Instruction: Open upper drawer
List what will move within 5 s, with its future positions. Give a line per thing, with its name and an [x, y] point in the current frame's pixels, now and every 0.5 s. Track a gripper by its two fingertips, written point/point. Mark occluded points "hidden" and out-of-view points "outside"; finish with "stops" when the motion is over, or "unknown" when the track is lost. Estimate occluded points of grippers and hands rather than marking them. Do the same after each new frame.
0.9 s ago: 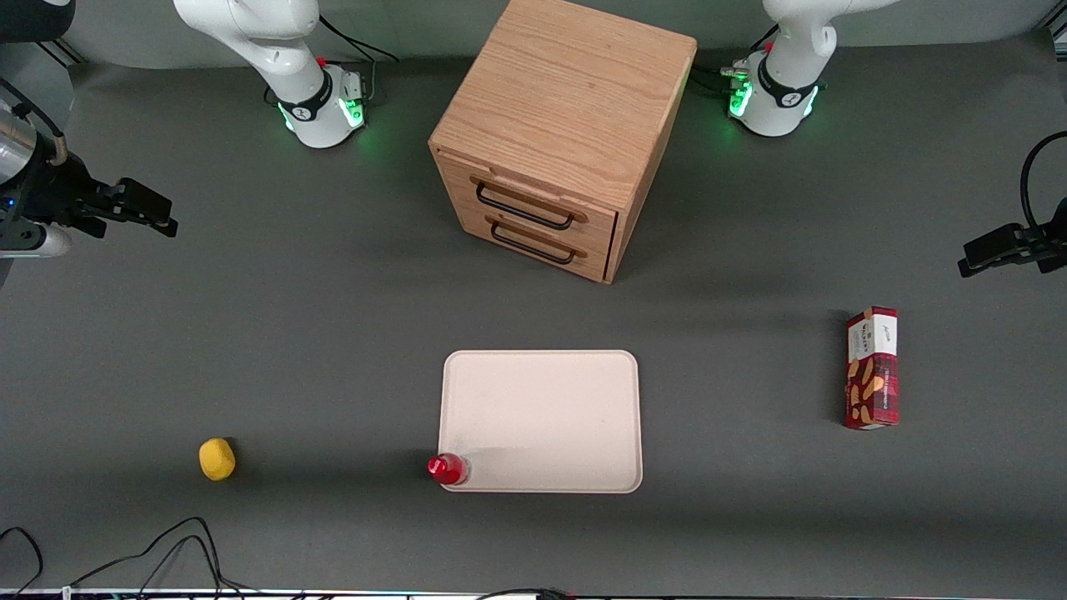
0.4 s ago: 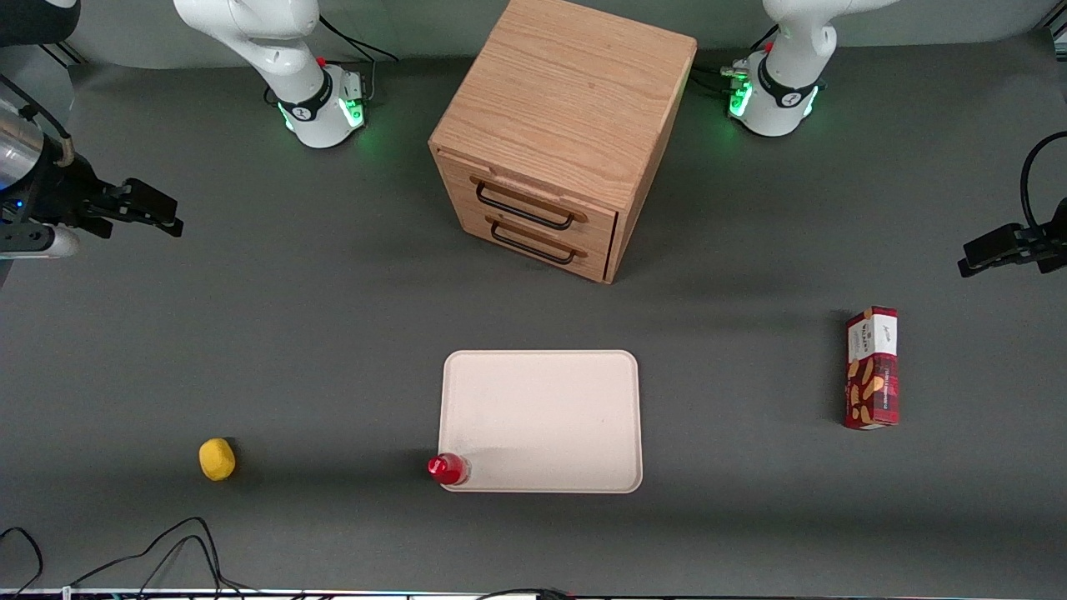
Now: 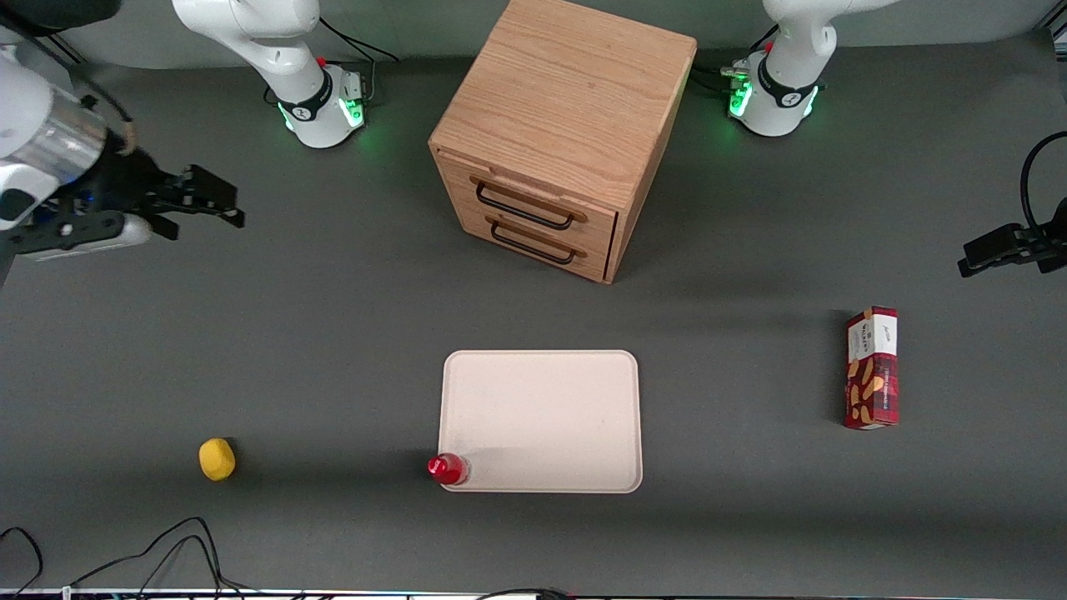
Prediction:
wooden upper drawer with black handle: [550, 147] [550, 147] [550, 147] [550, 147] [550, 147] [550, 147] [550, 147] [549, 150] [540, 170] [529, 192] [521, 210]
gripper: [182, 234]/[243, 222] [329, 225]/[387, 195] [443, 203]/[485, 157] [466, 234]/[492, 179] [490, 247]/[511, 194] [499, 260]/[519, 211] [508, 256]/[526, 207] [509, 266]/[527, 217] [493, 289]/[510, 240] [476, 315]/[495, 265] [469, 337]/[489, 287]

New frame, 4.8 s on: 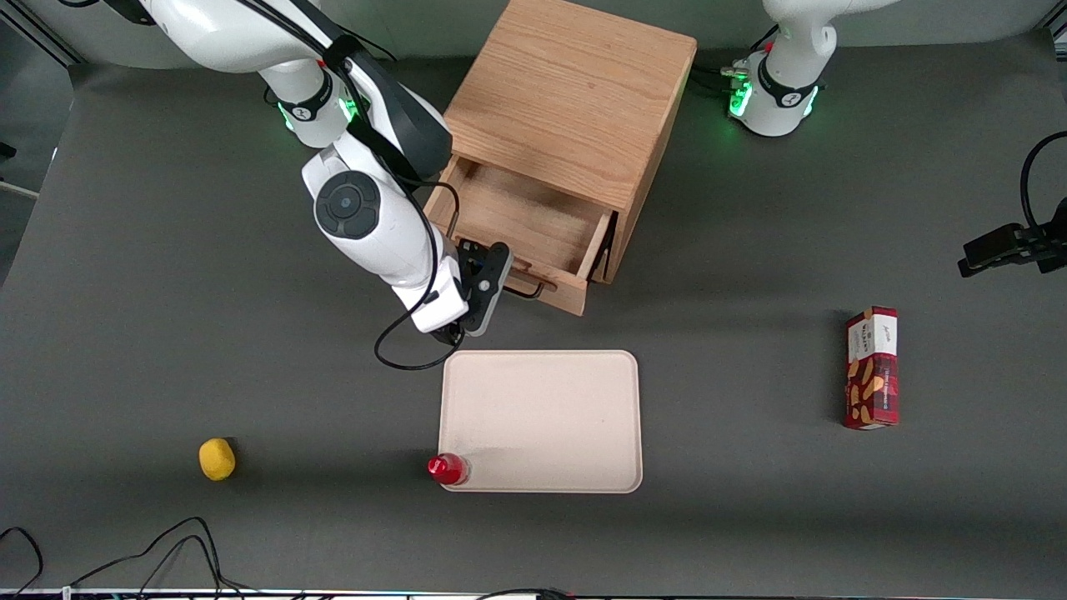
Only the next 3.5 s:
wooden upper drawer with black handle: [523, 205] [516, 220] [509, 237] [501, 253] [497, 262] stops
gripper: [468, 332]/[488, 282] [462, 348]/[484, 298] [447, 371]/[471, 321] [427, 390]/[455, 340] [424, 395]/[452, 345] [347, 412]/[394, 358] [194, 321]/[258, 280] [159, 228]/[219, 223]

